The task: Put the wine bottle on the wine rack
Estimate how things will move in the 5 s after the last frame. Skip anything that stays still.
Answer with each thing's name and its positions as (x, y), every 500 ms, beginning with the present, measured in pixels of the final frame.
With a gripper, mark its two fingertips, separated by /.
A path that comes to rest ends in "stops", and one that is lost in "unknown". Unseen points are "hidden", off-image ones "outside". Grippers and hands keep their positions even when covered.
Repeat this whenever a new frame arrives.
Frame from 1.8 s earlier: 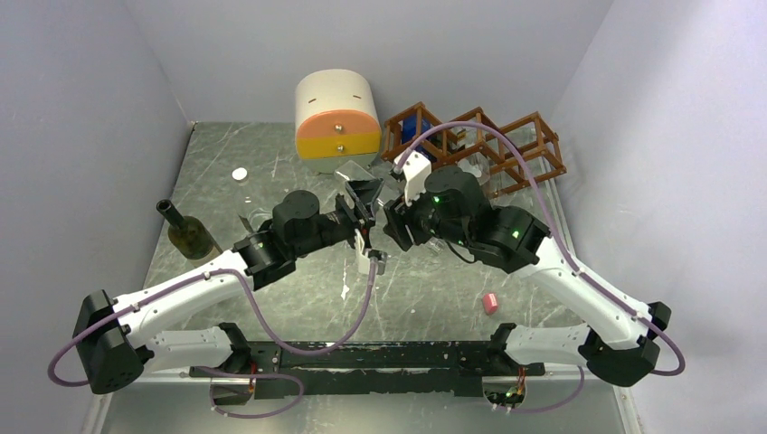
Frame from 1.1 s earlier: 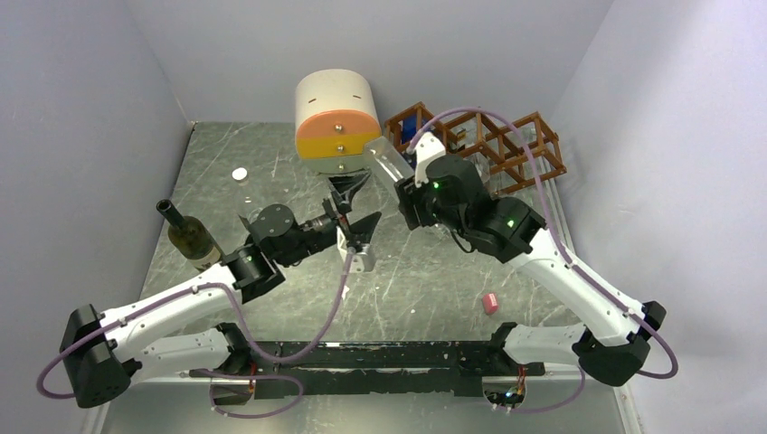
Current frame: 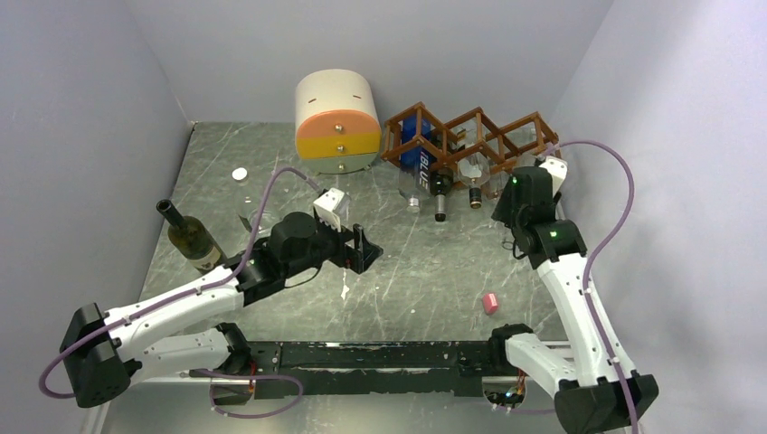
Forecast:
clear square glass bottle: (518, 188) (521, 194) (525, 188) (527, 178) (527, 163) (526, 155) stops
robot's right gripper: (506, 207)/(528, 216) (511, 211)/(530, 221) (513, 197)/(532, 206) (514, 200)/(534, 205) (520, 191)/(541, 191) (518, 182)/(538, 182) (516, 177)/(535, 178) (515, 170)/(535, 172) (514, 166)/(545, 169) (534, 176)/(554, 183) (524, 207)/(533, 211)

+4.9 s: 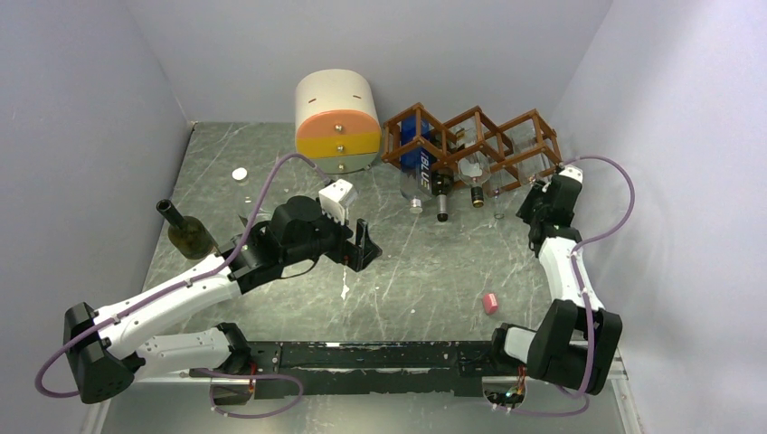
clear round bottle with white cap: (255, 209) (255, 209) (255, 209) hidden (255, 209) (255, 209) (255, 209) (260, 208) (284, 212) (324, 228) (327, 229)
robot's left gripper: (354, 234)/(381, 251) (353, 232)/(380, 249) (336, 218)/(368, 231) (263, 185)/(303, 181) (226, 188)/(259, 176) (245, 191)/(257, 188) (230, 188)/(260, 182) (240, 175)/(252, 173) (276, 187)/(288, 188) (308, 196)/(329, 200) (278, 174)/(312, 175)
robot's right gripper: (524, 206)/(535, 211) (526, 198)/(533, 201) (527, 183)/(545, 193) (514, 179)/(532, 190) (491, 184)/(508, 188) (472, 193)/(489, 192) (470, 194)/(486, 192) (467, 193)/(482, 193) (451, 196)/(466, 193) (394, 211)/(411, 205) (349, 225)/(369, 213)

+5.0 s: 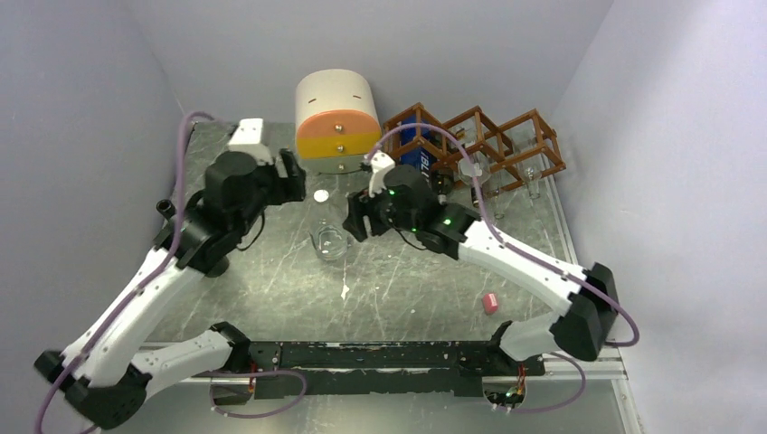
clear round bottle with white cap: (327, 229) (327, 229) (333, 234) (347, 243) (354, 250) (354, 253) (352, 253) (349, 252) (352, 250) (355, 218) (392, 147)
robot's left gripper: (270, 172)/(304, 172) (238, 174)/(273, 166) (248, 178)/(284, 172) (277, 191)/(310, 187) (312, 225)/(338, 221) (326, 230)/(345, 227) (329, 227)/(345, 225) (329, 225)/(344, 223) (317, 224)/(337, 221) (290, 205)/(313, 200) (273, 191)/(298, 188)
robot's right gripper: (344, 224)/(365, 212) (309, 205)/(328, 193) (325, 208)/(335, 201) (366, 247)/(377, 243) (383, 291)/(392, 285) (380, 296)/(389, 289) (372, 292)/(384, 284) (369, 286)/(378, 280) (373, 283)/(382, 276) (374, 273)/(383, 266) (400, 170)/(412, 167)

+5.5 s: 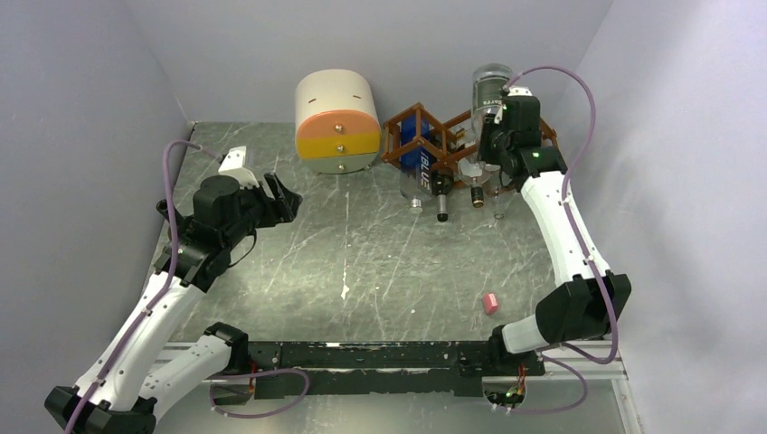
clear round bottle with white cap: (491, 106) (507, 102) (511, 108) (507, 117) (507, 124) stops
robot's left gripper: (275, 200)/(300, 197) (281, 211)/(306, 209) stops
robot's right gripper: (481, 148)/(493, 149) (504, 139)/(515, 141) (502, 146)/(513, 147) (501, 151)/(512, 152) (500, 154)/(517, 155) (502, 137)/(530, 140) (500, 159)/(526, 162) (507, 165)/(521, 166) (509, 163)/(520, 164) (513, 164)/(524, 164) (510, 164)/(537, 166)

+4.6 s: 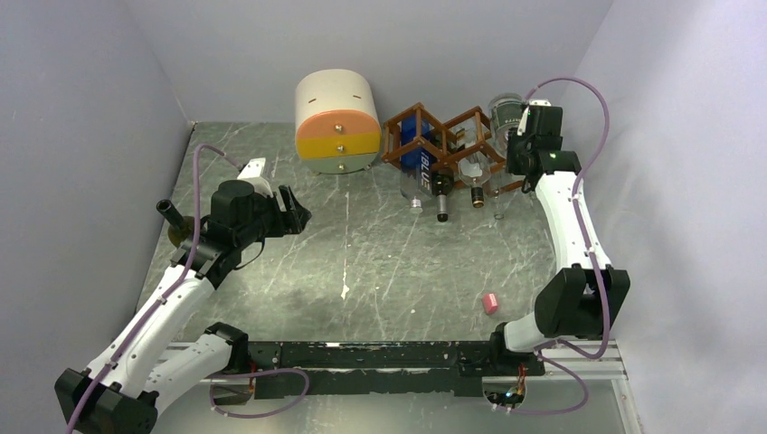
dark green wine bottle: (193, 239) (193, 239) (193, 239) (193, 239) (193, 239) (193, 239) (193, 239) (193, 239) (204, 233) (258, 226) (334, 241)
robot's left gripper: (285, 214)/(310, 214) (285, 215)/(309, 214) (258, 184)/(291, 180) (155, 196)/(197, 171) (147, 230)/(173, 210) (154, 220)/(160, 216) (163, 211)/(179, 201) (147, 217)/(182, 196) (152, 210)/(164, 203) (227, 172)/(239, 171) (327, 198)/(337, 202)
robot's right gripper: (513, 164)/(524, 165) (511, 162)/(541, 164) (483, 141)/(509, 144) (408, 166)/(431, 160) (406, 169)/(430, 163) (412, 167)/(437, 160) (413, 168)/(438, 161) (413, 171)/(438, 163) (413, 173)/(439, 164) (400, 192)/(423, 183) (361, 223)/(381, 207)

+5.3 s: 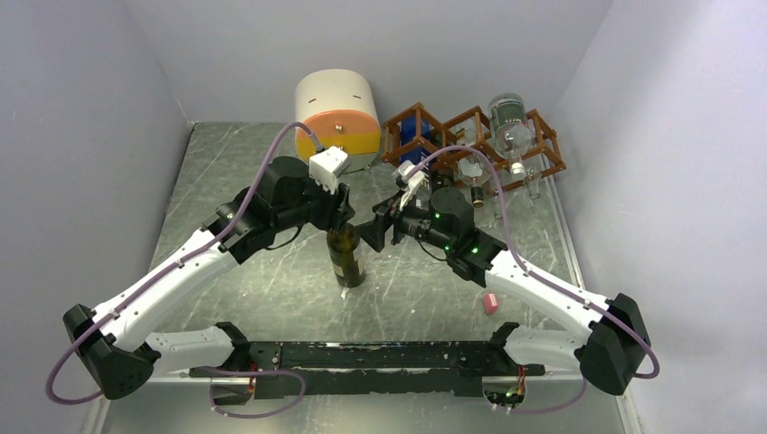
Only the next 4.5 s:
dark green wine bottle: (345, 251) (347, 251) (351, 245) (363, 225) (371, 209) (373, 209) (376, 212) (386, 210) (394, 192) (394, 195)
robot's left gripper: (339, 202)/(354, 213) (321, 178)/(344, 193) (303, 183)/(328, 193) (309, 192)/(340, 209) (349, 212)/(371, 239) (363, 213)/(378, 239) (360, 203)/(374, 234) (378, 188)/(381, 220) (399, 162)/(394, 189) (401, 166)/(394, 192)
robot's right gripper: (353, 228)/(371, 208) (340, 238)/(354, 217) (337, 220)/(342, 213) (359, 193)/(367, 186) (372, 176)/(380, 170) (372, 182)/(379, 175) (381, 196)/(402, 175) (417, 203)/(444, 187) (414, 242)/(439, 226) (410, 238)/(427, 228)

